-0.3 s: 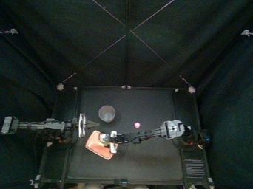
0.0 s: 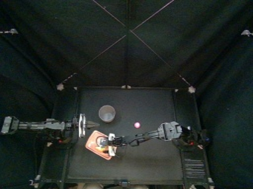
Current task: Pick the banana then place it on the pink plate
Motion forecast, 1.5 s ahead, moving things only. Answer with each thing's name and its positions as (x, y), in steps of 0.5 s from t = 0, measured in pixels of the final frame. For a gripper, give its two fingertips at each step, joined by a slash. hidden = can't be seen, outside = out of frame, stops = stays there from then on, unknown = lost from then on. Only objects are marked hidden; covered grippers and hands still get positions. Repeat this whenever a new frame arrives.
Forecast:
right gripper: (98, 140)/(97, 150) (112, 136)/(112, 145) (124, 129)/(124, 139) (127, 127)/(127, 137)

